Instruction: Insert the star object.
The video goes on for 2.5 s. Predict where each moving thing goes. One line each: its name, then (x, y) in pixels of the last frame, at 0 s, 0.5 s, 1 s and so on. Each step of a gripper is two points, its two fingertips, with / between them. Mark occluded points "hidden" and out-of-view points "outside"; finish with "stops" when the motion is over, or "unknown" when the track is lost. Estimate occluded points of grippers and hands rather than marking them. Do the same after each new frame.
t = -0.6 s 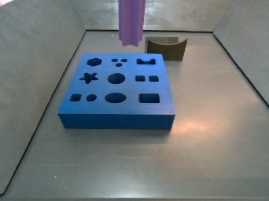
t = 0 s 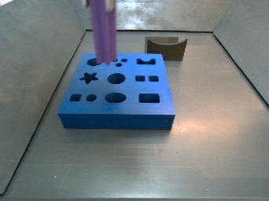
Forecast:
purple star-shaped peg: (104, 29) (92, 42) (89, 43) (83, 43) (87, 52) (92, 63)
blue block with shaped holes: (118, 91) (118, 91) (118, 91) (118, 91) (121, 93) (123, 94)
gripper: (110, 6)/(88, 3) (95, 34)/(78, 28) (92, 36)/(78, 29) (82, 35)/(70, 29) (87, 43)/(75, 37) (93, 57)/(82, 51)

